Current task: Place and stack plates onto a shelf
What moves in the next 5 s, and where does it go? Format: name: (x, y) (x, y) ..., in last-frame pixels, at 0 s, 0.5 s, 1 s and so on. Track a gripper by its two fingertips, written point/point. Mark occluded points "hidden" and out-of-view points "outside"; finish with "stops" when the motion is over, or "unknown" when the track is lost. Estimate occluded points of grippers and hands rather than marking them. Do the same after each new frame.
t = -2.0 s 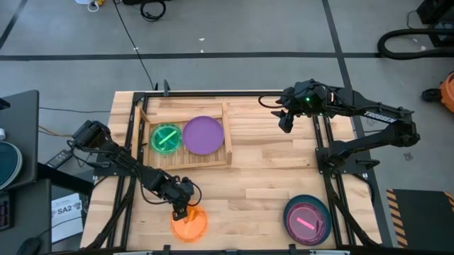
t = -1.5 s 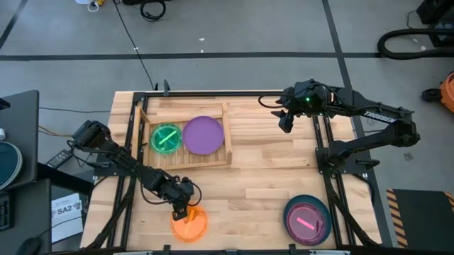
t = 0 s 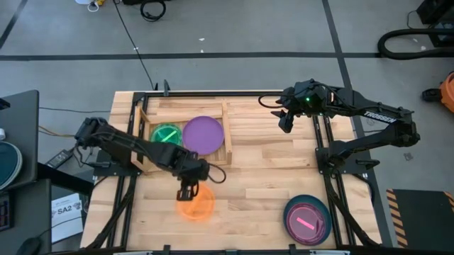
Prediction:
translucent orange plate: (195, 202) (190, 179) (185, 157) (177, 138) (168, 130) (167, 131) (164, 136) (165, 137) stops
robot's left gripper: (196, 183)/(196, 183) (192, 160)/(192, 160) (186, 139)/(186, 139) (176, 120)/(176, 120) (163, 113)/(163, 113) (161, 115)/(161, 115) (158, 120)/(158, 121) (158, 122)/(158, 122) (156, 120)/(159, 124) (163, 116)/(166, 120) (183, 124)/(185, 130)
robot's right gripper: (271, 113)/(276, 103) (272, 113)/(276, 103) (271, 114)/(276, 104) (272, 114)/(276, 105) (273, 115)/(277, 105) (273, 115)/(277, 105) (273, 115)/(277, 105) (273, 115)/(277, 105) (273, 115)/(277, 105) (271, 137)/(272, 126) (280, 165)/(279, 153)

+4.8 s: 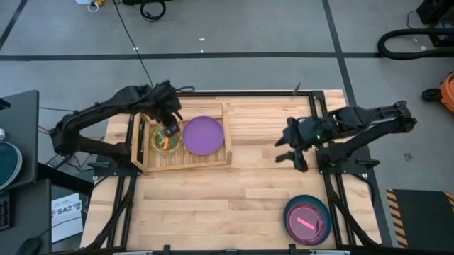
translucent pink plate: (306, 223) (306, 223) (306, 223) (306, 223) (306, 223) (308, 223) (309, 223) (308, 224) (306, 225) (302, 217) (275, 191)
robot's left gripper: (175, 119)/(177, 124) (190, 132)/(191, 137) (192, 133)/(193, 139) (192, 132)/(193, 138) (192, 132)/(194, 137) (193, 132)/(194, 137) (193, 132)/(194, 137) (193, 132)/(194, 137) (193, 132)/(194, 137) (193, 131)/(195, 137) (198, 129)/(200, 135)
robot's right gripper: (276, 157)/(275, 146) (288, 181)/(288, 169) (298, 207)/(297, 197) (301, 207)/(301, 198) (302, 207)/(301, 198) (303, 208)/(303, 200) (302, 210)/(302, 204) (303, 207)/(303, 207) (303, 207)/(303, 207) (301, 198)/(301, 198) (280, 174)/(280, 174)

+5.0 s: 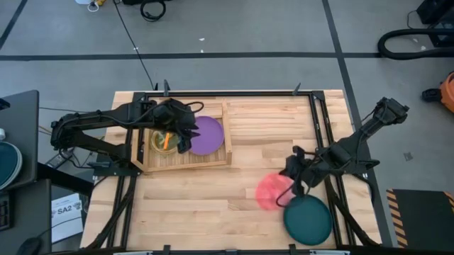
translucent pink plate: (275, 191) (256, 159) (244, 130) (240, 112) (233, 107) (229, 109) (226, 109) (226, 109) (224, 109) (224, 113) (209, 121)
robot's left gripper: (198, 129)/(200, 135) (203, 126)/(205, 131) (212, 117)/(214, 123) (211, 107)/(214, 112) (209, 103)/(212, 108) (208, 101)/(211, 106) (207, 100)/(210, 104) (208, 102)/(208, 102) (208, 102)/(208, 102) (208, 103)/(208, 103) (205, 108)/(206, 108)
robot's right gripper: (280, 174)/(280, 174) (264, 149)/(264, 149) (260, 118)/(260, 117) (259, 103)/(260, 103) (250, 101)/(250, 101) (246, 103)/(246, 103) (244, 105)/(244, 104) (244, 105)/(244, 104) (243, 106)/(243, 106) (238, 113)/(241, 108) (240, 125)/(242, 116)

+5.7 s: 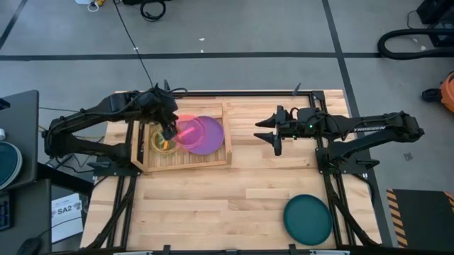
translucent pink plate: (187, 132) (170, 125) (166, 127) (165, 131) (165, 134) (165, 135) (166, 139) stops
robot's left gripper: (178, 118)/(178, 118) (162, 112)/(162, 112) (159, 112)/(159, 112) (163, 117)/(163, 117) (163, 119)/(163, 119) (164, 119)/(164, 120) (163, 117)/(165, 122) (163, 116)/(166, 121) stops
robot's right gripper: (254, 134)/(255, 125) (255, 136)/(256, 127) (255, 136)/(256, 127) (255, 136)/(256, 127) (255, 136)/(256, 127) (255, 136)/(256, 127) (255, 136)/(256, 127) (260, 151)/(260, 143) (280, 186)/(277, 177) (297, 202)/(296, 192) (299, 200)/(299, 191)

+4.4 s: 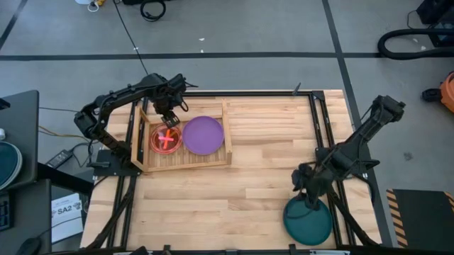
teal plate: (308, 220) (308, 220) (308, 220) (306, 220) (306, 219) (305, 218) (301, 215) (289, 209) (268, 188) (247, 167) (237, 154)
robot's left gripper: (164, 115)/(168, 120) (165, 114)/(169, 120) (166, 114)/(169, 119) (166, 114)/(170, 119) (168, 112)/(171, 118) (173, 116)/(176, 122) (183, 125)/(185, 132) (192, 135)/(192, 142) (205, 144)/(206, 151) (218, 143)/(220, 150) (220, 137)/(222, 144)
robot's right gripper: (295, 200)/(294, 191) (299, 200)/(299, 191) (303, 200)/(302, 192) (303, 196)/(303, 195) (305, 195)/(305, 194) (303, 193)/(303, 192) (301, 189)/(301, 188) (289, 186)/(289, 185) (266, 166)/(266, 165) (256, 146)/(256, 145) (253, 134)/(254, 133)

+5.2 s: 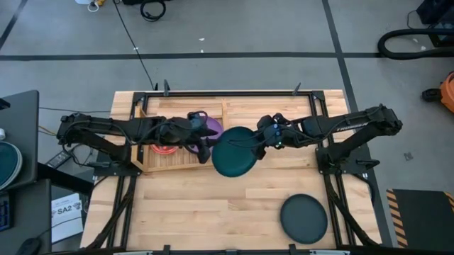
teal plate: (235, 152) (232, 152) (227, 153) (224, 155) (218, 164) (206, 178) (195, 168) (197, 144) (199, 136) (202, 132) (203, 132)
robot's left gripper: (218, 133)/(221, 140) (215, 132)/(218, 138) (214, 134)/(214, 135) (213, 134)/(213, 134) (213, 137)/(213, 138) (206, 155)/(206, 156) (199, 144)/(199, 145) (195, 118)/(195, 119) (194, 110)/(195, 110) (197, 113)/(198, 113) (199, 113)/(199, 113)
robot's right gripper: (253, 134)/(253, 133) (250, 135)/(251, 134) (246, 138)/(247, 137) (245, 146)/(246, 143) (245, 157)/(247, 150) (263, 175)/(262, 167) (272, 190)/(269, 182) (277, 198)/(273, 190) stops

